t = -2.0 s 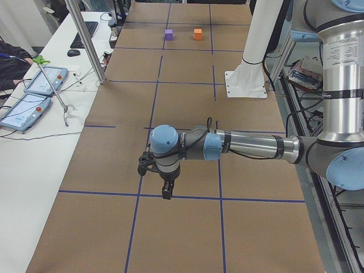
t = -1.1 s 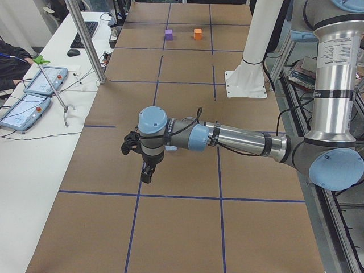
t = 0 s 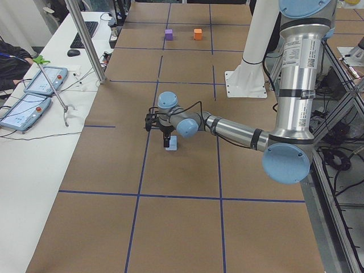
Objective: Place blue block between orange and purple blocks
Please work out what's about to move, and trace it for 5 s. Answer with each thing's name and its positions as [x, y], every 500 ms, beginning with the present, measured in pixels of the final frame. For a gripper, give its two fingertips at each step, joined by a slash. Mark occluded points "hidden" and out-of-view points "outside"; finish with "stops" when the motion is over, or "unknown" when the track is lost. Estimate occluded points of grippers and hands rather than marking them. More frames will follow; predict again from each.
light blue block: [171, 143] [171, 143] [170, 137] [165, 121] [166, 102] [171, 82] [173, 78] stops
robot's left gripper: [166, 147]/[167, 133] [171, 149]/[172, 136] [170, 150]/[171, 138] [167, 137]/[168, 130] [165, 105]/[166, 99] [172, 85]/[172, 80] [175, 84]/[175, 77] [172, 79]/[173, 71] [160, 91]/[163, 81] [144, 138]/[152, 125] [153, 173]/[160, 154]
robot's right gripper: [179, 3]/outside [180, 3]/outside [180, 3]/outside [180, 3]/outside [180, 3]/outside [180, 3]/outside [180, 3]/outside [180, 3]/outside [178, 3]/outside [172, 4]/outside [166, 17]/[166, 12]

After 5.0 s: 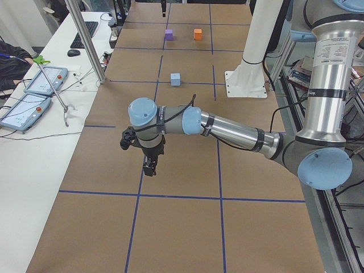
light blue block: [175, 80] [175, 80] [175, 80] [175, 79] [175, 79] [175, 77] [175, 60] [175, 43] [177, 33] [181, 33] [182, 34]
robot's left gripper: [153, 173]/[161, 155] [157, 176]/[164, 157] [157, 176]/[164, 157] [157, 176]/[164, 157] [157, 176]/[164, 157] [157, 176]/[164, 157] [158, 179]/[165, 159] [161, 182]/[167, 162] stops
robot's right gripper: [166, 19]/[165, 14] [168, 45]/[168, 39] [174, 68]/[174, 61] [176, 79]/[176, 71] [178, 85]/[177, 77] [175, 83]/[175, 78] [166, 63]/[167, 59] [172, 42]/[172, 38] [181, 36]/[181, 33] [186, 36]/[186, 32] [184, 39]/[184, 35]

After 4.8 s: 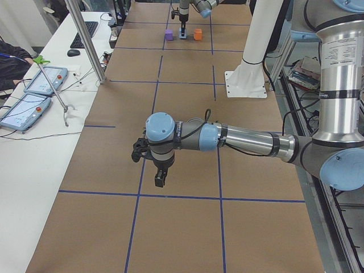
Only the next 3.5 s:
robot's left gripper: [162, 184]/[168, 164] [161, 183]/[168, 164] [161, 184]/[167, 164] [163, 187]/[169, 167] [172, 196]/[176, 175] [177, 200]/[180, 179] stops
robot's right gripper: [184, 38]/[185, 34] [184, 38]/[184, 34] [183, 24]/[182, 19] [186, 4]/outside stops

